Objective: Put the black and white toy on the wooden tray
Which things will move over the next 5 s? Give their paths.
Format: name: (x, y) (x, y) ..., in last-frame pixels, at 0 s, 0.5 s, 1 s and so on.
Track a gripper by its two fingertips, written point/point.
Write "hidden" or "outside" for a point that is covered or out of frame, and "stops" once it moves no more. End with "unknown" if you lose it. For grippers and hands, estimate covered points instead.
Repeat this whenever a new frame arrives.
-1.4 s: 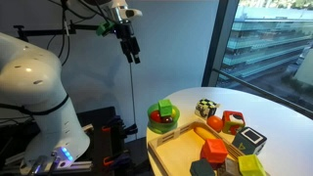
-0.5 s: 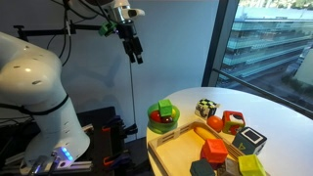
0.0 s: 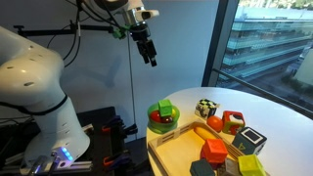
gripper: (154, 66)/(148, 64) (166, 68)/(160, 64) (176, 71)/(169, 66) (183, 77)/(174, 71) (191, 79)/(180, 74) (191, 78)/(181, 74) (191, 82)/(180, 77) (194, 89)/(183, 83) (198, 97)/(188, 90) (203, 102)/(193, 94) (207, 104)/(197, 97)

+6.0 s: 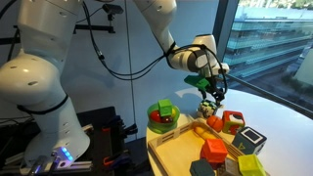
black and white patterned cube: (207, 110) (208, 111) (208, 111) (209, 111) (209, 103) (209, 98) (202, 104) (192, 116) (186, 131) (185, 135) (183, 138)
gripper: (218, 106)/(206, 99) (217, 109)/(204, 103) (215, 110)/(206, 105) (213, 109)/(208, 106) (213, 100)/(210, 99) (213, 94)/(210, 92) (206, 99)/(203, 98) (196, 112)/(193, 110) (190, 130)/(187, 127) (192, 136)/(185, 129) (197, 132)/(183, 119)

